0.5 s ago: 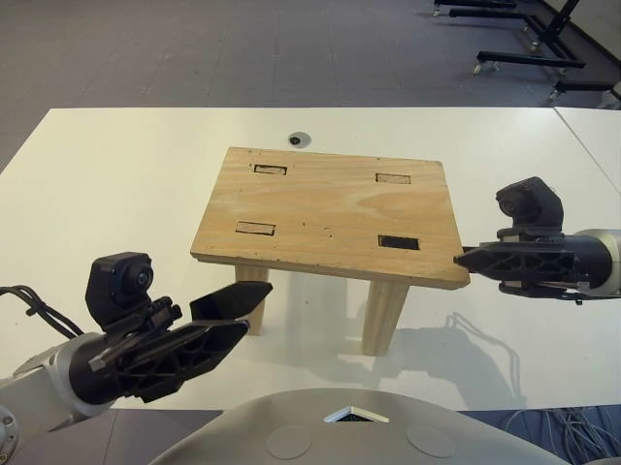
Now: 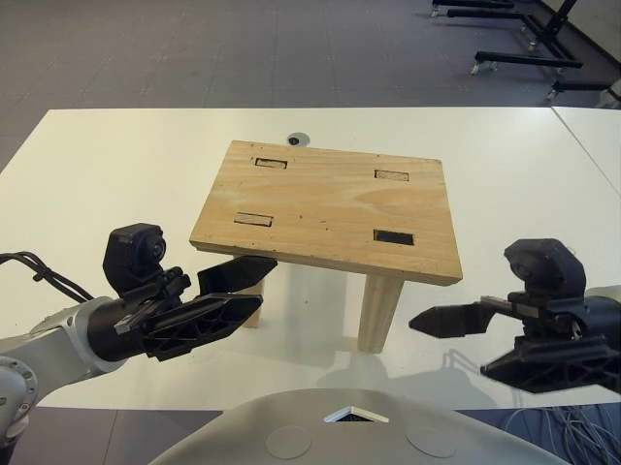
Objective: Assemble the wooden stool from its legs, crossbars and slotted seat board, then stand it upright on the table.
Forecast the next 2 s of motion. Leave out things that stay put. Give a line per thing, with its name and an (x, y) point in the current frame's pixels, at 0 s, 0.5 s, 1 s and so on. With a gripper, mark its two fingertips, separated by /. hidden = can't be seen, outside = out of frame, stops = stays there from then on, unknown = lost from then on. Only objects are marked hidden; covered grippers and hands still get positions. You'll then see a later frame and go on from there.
wooden stool: (326, 229) (313, 197) (304, 165) (307, 133) (309, 122)
left gripper: (278, 262)/(263, 299) (266, 238)/(261, 276) (257, 208)/(263, 245) (260, 149)/(280, 181) (241, 92)/(277, 124)
right gripper: (409, 324)/(480, 370) (371, 275)/(388, 306) (341, 227)/(314, 248) (341, 188)/(312, 212) (373, 133)/(339, 160)

